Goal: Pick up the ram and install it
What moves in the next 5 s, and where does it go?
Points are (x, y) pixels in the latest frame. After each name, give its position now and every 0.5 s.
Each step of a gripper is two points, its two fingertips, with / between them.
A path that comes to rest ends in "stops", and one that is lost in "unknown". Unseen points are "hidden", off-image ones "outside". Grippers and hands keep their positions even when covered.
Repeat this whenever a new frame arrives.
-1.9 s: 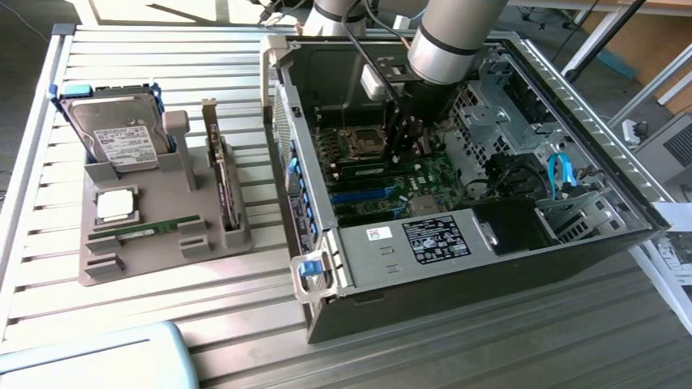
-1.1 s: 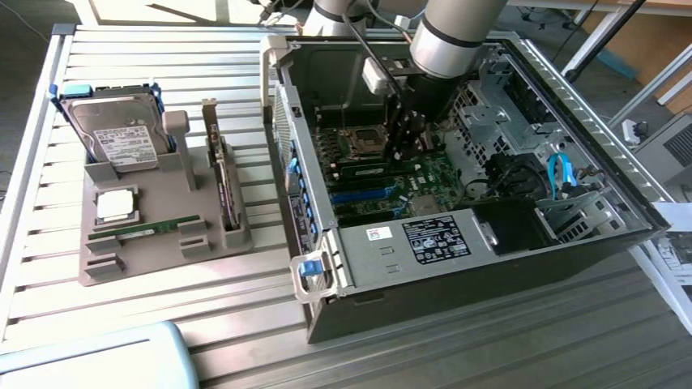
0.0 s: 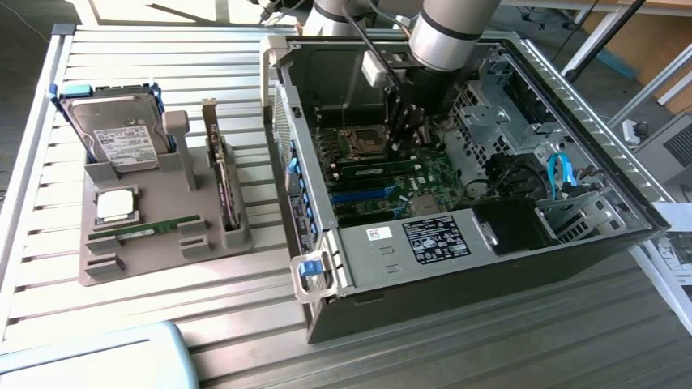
black robot gripper: (393, 153)/(390, 149) (402, 153)/(400, 148) (411, 152)/(408, 148) (417, 152)/(415, 148) (416, 155)/(414, 150) (415, 156)/(413, 152) (414, 158)/(412, 153) (417, 148)/(415, 144) (411, 148)/(409, 144) (396, 150)/(394, 146) (380, 152)/(378, 148)

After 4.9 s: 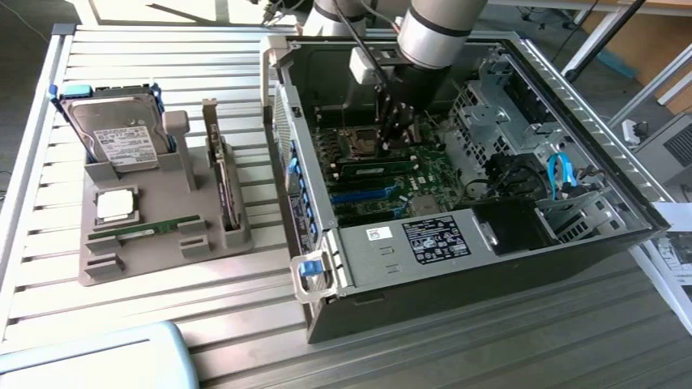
black robot gripper: (383, 152)/(381, 148) (371, 153)/(370, 149) (363, 155)/(362, 151) (360, 158)/(359, 153) (357, 161)/(356, 157) (356, 163)/(355, 158) (357, 159)/(356, 154) (359, 151)/(358, 147) (369, 149)/(368, 145) (379, 147)/(378, 143) (390, 145)/(388, 141)

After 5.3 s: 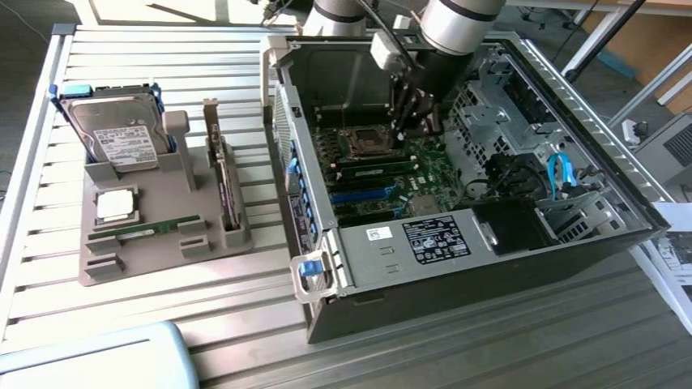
black robot gripper: (396, 144)/(394, 139) (407, 143)/(405, 139) stops

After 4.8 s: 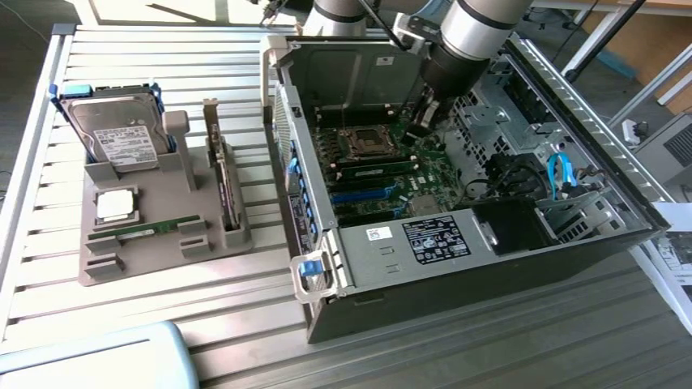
black robot gripper: (407, 143)/(409, 139) (409, 137)/(411, 134) (412, 131)/(414, 128) (416, 122)/(418, 119) (416, 119)/(418, 116) stops

